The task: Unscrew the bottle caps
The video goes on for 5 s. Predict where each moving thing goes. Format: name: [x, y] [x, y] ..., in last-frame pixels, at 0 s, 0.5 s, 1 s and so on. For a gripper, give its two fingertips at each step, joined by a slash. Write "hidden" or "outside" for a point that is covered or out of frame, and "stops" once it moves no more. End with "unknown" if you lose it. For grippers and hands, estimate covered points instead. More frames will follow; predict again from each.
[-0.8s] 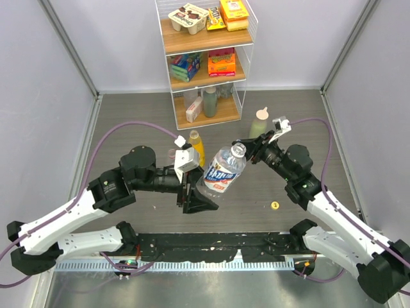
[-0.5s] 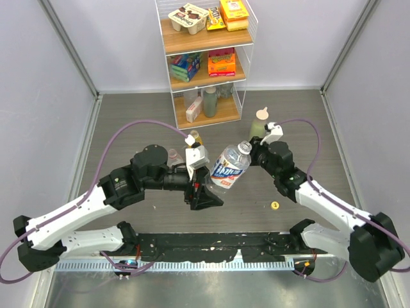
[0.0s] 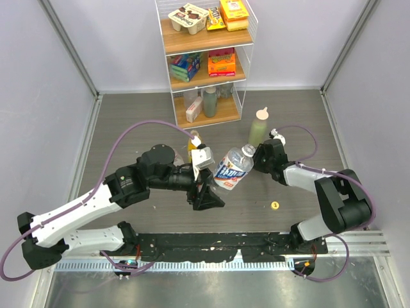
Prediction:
clear water bottle with blue label: [232, 169] [231, 171] [225, 161] [223, 160] [228, 165] [230, 167] [231, 168] [231, 170] [228, 172] [230, 166] [225, 170]
robot's left gripper: [221, 185]/[224, 203] [219, 187]/[223, 204] [211, 175]/[219, 190] [205, 171]/[215, 186] [213, 180]/[220, 196] [215, 181]/[222, 198] [216, 182]/[223, 198] [215, 180]/[224, 200] [210, 171]/[222, 194] [182, 145]/[203, 165] [165, 145]/[188, 161]
robot's right gripper: [250, 162]/[256, 165] [246, 154]/[261, 160] [245, 151]/[261, 156] [240, 153]/[249, 145] [249, 150]/[248, 134] [246, 148]/[243, 138] [238, 150]/[236, 144] [237, 150]/[236, 144] [232, 151]/[232, 146] [234, 143]/[239, 139] [224, 148]/[231, 145]

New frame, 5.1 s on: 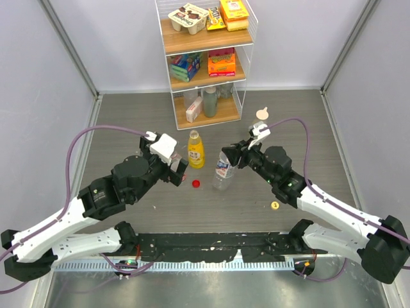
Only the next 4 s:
robot's left gripper: [164, 145]/[188, 161] [161, 145]/[185, 161] [161, 146]/[185, 162] [162, 147]/[186, 162] [168, 151]/[192, 165] [174, 154]/[198, 167] [164, 142]/[190, 152] [158, 125]/[182, 130] [131, 136]/[151, 128]
robot's right gripper: [224, 148]/[231, 145] [225, 156]/[233, 153] [226, 161]/[234, 157] [220, 168]/[238, 158] [223, 156]/[243, 144] [228, 151]/[249, 140] [230, 143]/[255, 135] [254, 128]/[276, 129] [277, 134]/[296, 142]

